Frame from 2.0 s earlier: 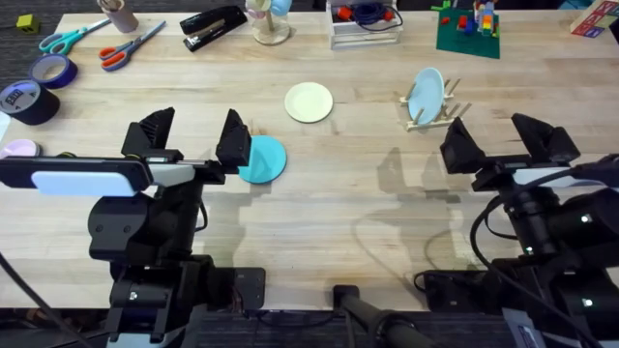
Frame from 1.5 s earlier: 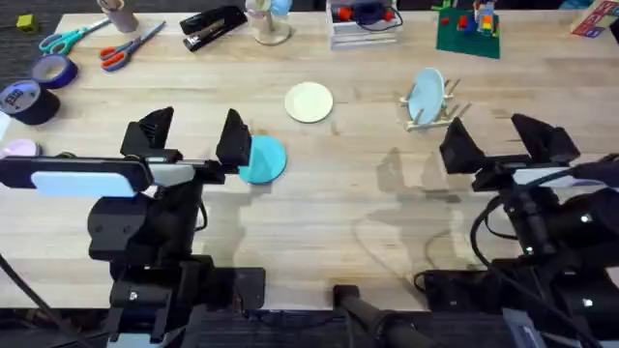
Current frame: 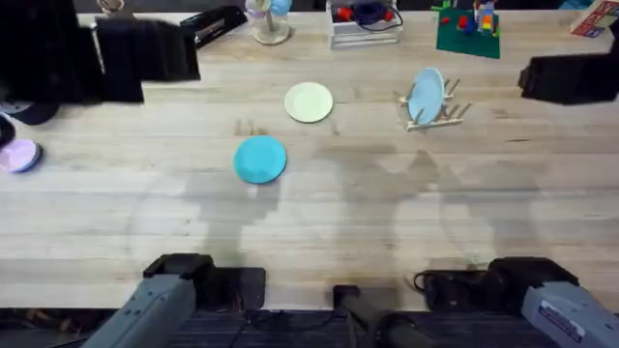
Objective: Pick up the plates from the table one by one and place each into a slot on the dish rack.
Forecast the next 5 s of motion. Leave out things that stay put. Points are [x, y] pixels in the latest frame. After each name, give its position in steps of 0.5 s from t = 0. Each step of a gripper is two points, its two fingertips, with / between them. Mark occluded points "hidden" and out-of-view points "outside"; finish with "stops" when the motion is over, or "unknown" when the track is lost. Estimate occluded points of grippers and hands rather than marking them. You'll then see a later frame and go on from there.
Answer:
robot's left gripper: [91, 53]/[179, 55] [104, 46]/[187, 47] [104, 47]/[187, 48] [146, 46]/[146, 46] [208, 27]/[208, 27] [269, 39]/[269, 39] [277, 61]/[277, 61] [284, 74]/[284, 74] [287, 81]/[287, 81] [296, 100]/[296, 100] [296, 100]/[296, 100]
robot's right gripper: [531, 76]/[612, 70] [520, 68]/[596, 62] [520, 68]/[596, 62] [520, 68]/[596, 62] [520, 68]/[596, 62] [520, 68]/[596, 62] [520, 68]/[596, 62] [520, 67]/[597, 61] [520, 67]/[597, 61] [520, 67]/[597, 61] [498, 62]/[563, 61]

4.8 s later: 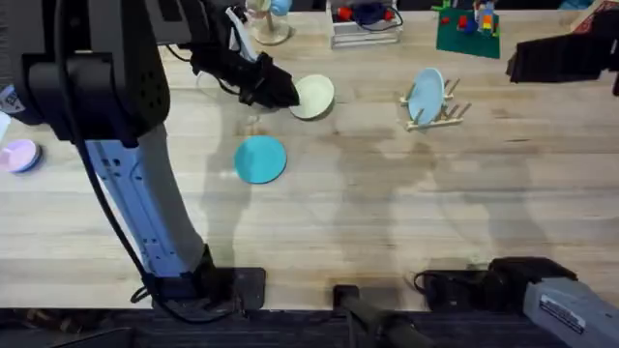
cream plate: [311, 97] [311, 97] [311, 97] [311, 97] [311, 97] [310, 96] [306, 93] [308, 98] [345, 76] [443, 57] [517, 67]
robot's left gripper: [296, 100]/[296, 100] [296, 100]/[296, 100] [296, 100]/[296, 100] [296, 100]/[296, 100] [296, 100]/[296, 100] [296, 100]/[296, 100] [295, 98]/[295, 98] [285, 96]/[285, 96] [237, 58]/[237, 58] [184, 63]/[184, 63] [168, 79]/[168, 79]
robot's right gripper: [517, 66]/[592, 61] [434, 47]/[480, 52] [328, 64]/[364, 69] [315, 84]/[346, 92] [304, 78]/[335, 91] [309, 87]/[327, 95] [314, 87]/[314, 87] [313, 93]/[313, 93] [350, 70]/[350, 70] [451, 50]/[451, 50] [529, 59]/[529, 59]

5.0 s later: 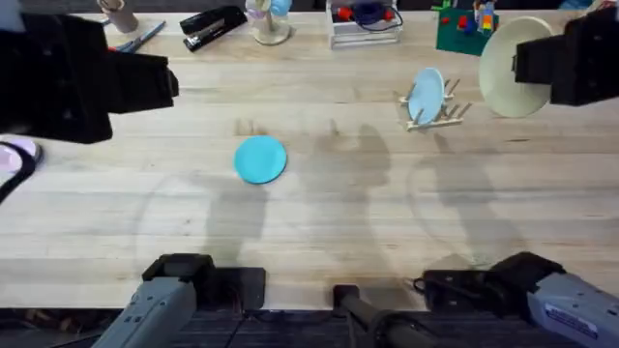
cream plate: [517, 67] [544, 67] [543, 67] [511, 70] [499, 69] [486, 68] [477, 71] [472, 75] [469, 77] [464, 79] [459, 80]
robot's left gripper: [168, 79]/[168, 79] [142, 78]/[191, 80] [127, 77]/[207, 81] stops
robot's right gripper: [529, 59]/[529, 59] [556, 60]/[556, 60] [555, 60]/[555, 60] [523, 62]/[523, 62] [530, 58]/[530, 58] [497, 58]/[497, 58] [484, 62]/[484, 62] [480, 65]/[480, 65] [480, 65]/[480, 65] [482, 65]/[482, 65] [471, 66]/[471, 66]

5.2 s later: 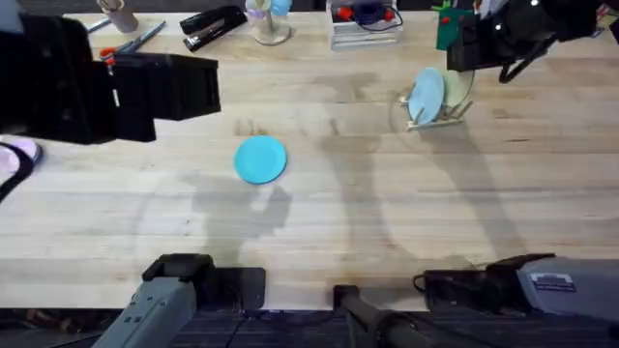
cream plate: [457, 81] [452, 85] [447, 89] [443, 91] [441, 92] stops
robot's right gripper: [464, 65]/[464, 65] [459, 71]/[459, 71] [455, 80]/[455, 80] [454, 79]/[454, 79] [453, 79]/[454, 79] [450, 78]/[457, 77] [464, 62]/[483, 60] [478, 82]/[538, 77] [503, 82]/[575, 77] stops

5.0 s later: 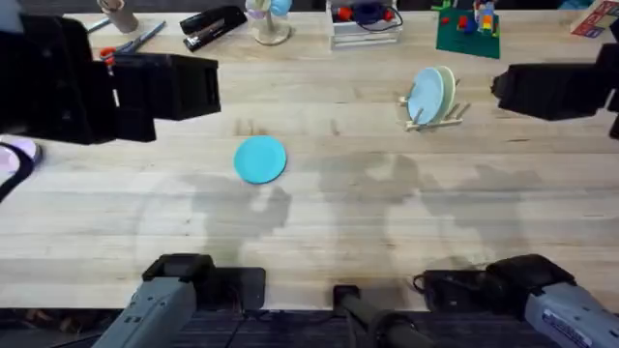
turquoise plate: [260, 159] [260, 159] [260, 159] [260, 159] [260, 159] [260, 159] [260, 159] [261, 158] [262, 157] [268, 152] [270, 150]
robot's left gripper: [127, 77]/[206, 81] [167, 86]/[167, 86] [182, 110]/[182, 110] [214, 144]/[214, 144] [226, 163]/[227, 163] [236, 157]/[236, 157] [240, 157]/[240, 157] [243, 155]/[243, 155] [243, 155]/[243, 155] [248, 153]/[248, 152] [252, 151]/[252, 151]

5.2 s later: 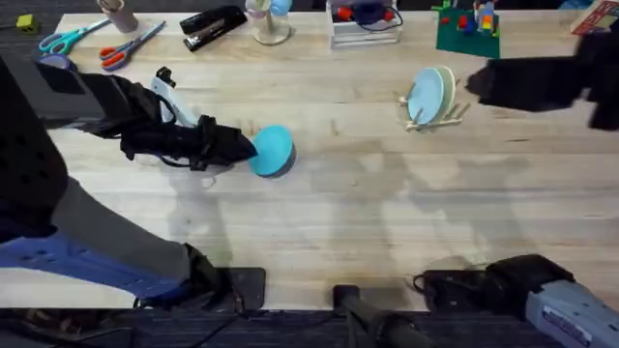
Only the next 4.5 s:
turquoise plate: [270, 150] [270, 150] [270, 150] [270, 150] [270, 150] [270, 150] [269, 150] [269, 150] [275, 142] [281, 134]
robot's left gripper: [252, 151]/[252, 151] [252, 151]/[252, 151] [252, 151]/[252, 151] [252, 151]/[252, 151] [252, 151]/[252, 151] [252, 151]/[252, 151] [252, 151]/[252, 151] [252, 151]/[252, 151] [252, 151]/[252, 151] [239, 136]/[239, 136]
robot's right gripper: [475, 81]/[536, 78] [402, 100]/[447, 104] [335, 116]/[376, 117] [297, 130]/[334, 134] [273, 134]/[309, 138] [262, 131]/[299, 136] [259, 139]/[295, 146] [278, 142]/[279, 142] [277, 143]/[277, 143] [290, 127]/[290, 127]

